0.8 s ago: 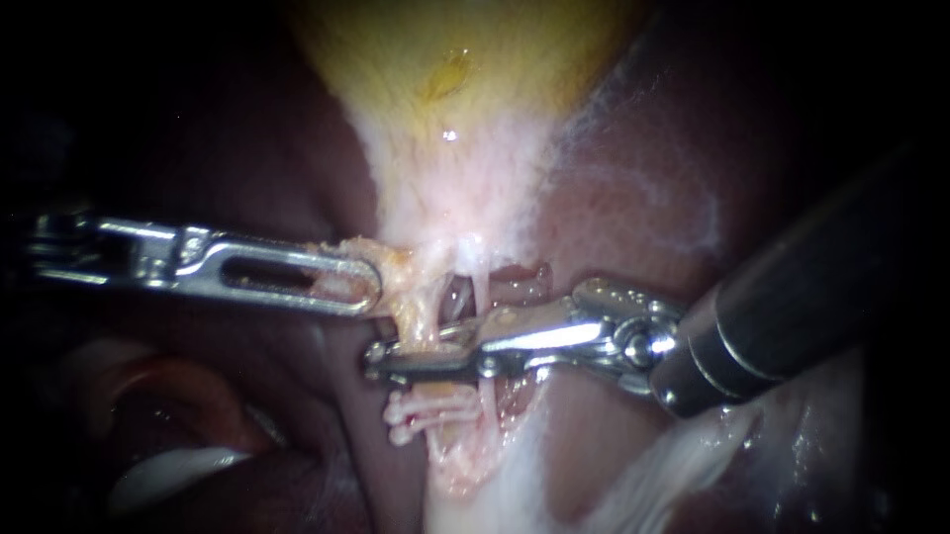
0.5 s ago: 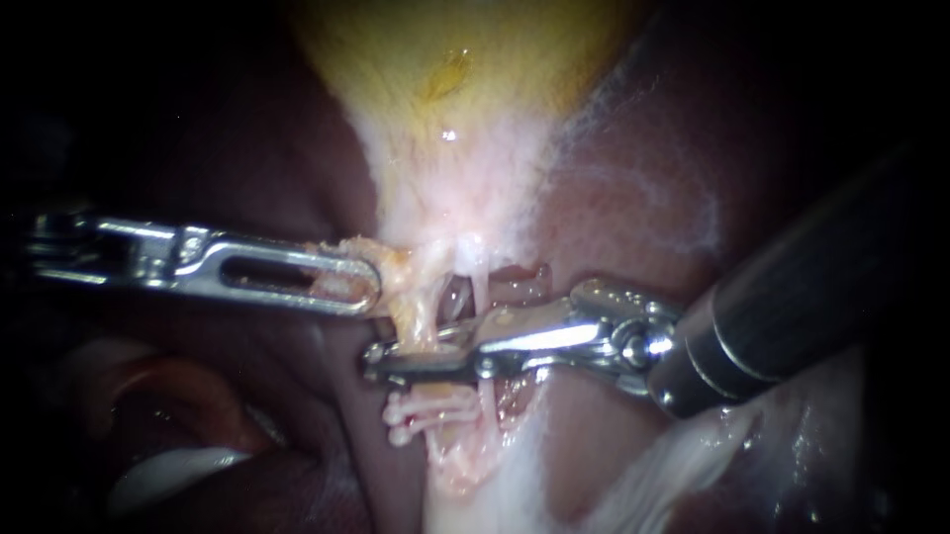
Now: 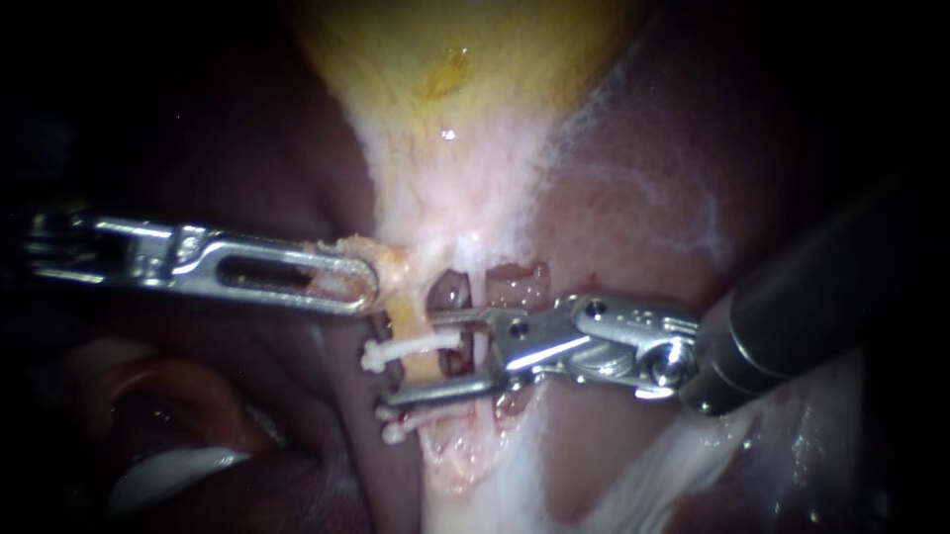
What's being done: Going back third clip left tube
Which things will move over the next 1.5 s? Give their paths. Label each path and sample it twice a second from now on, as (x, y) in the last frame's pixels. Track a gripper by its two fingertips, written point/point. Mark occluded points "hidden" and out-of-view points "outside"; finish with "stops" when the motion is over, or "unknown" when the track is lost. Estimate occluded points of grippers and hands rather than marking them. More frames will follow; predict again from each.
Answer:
white surgical clip: (410, 349) (410, 347) (419, 343) (427, 340)
left gripper: (377, 288)/(371, 271) (377, 288)/(371, 271) (389, 283)/(383, 266) (401, 277)/(395, 260)
right gripper: (411, 317)/(382, 399) (478, 283)/(473, 369) (534, 271)/(536, 362) (589, 258)/(598, 355)

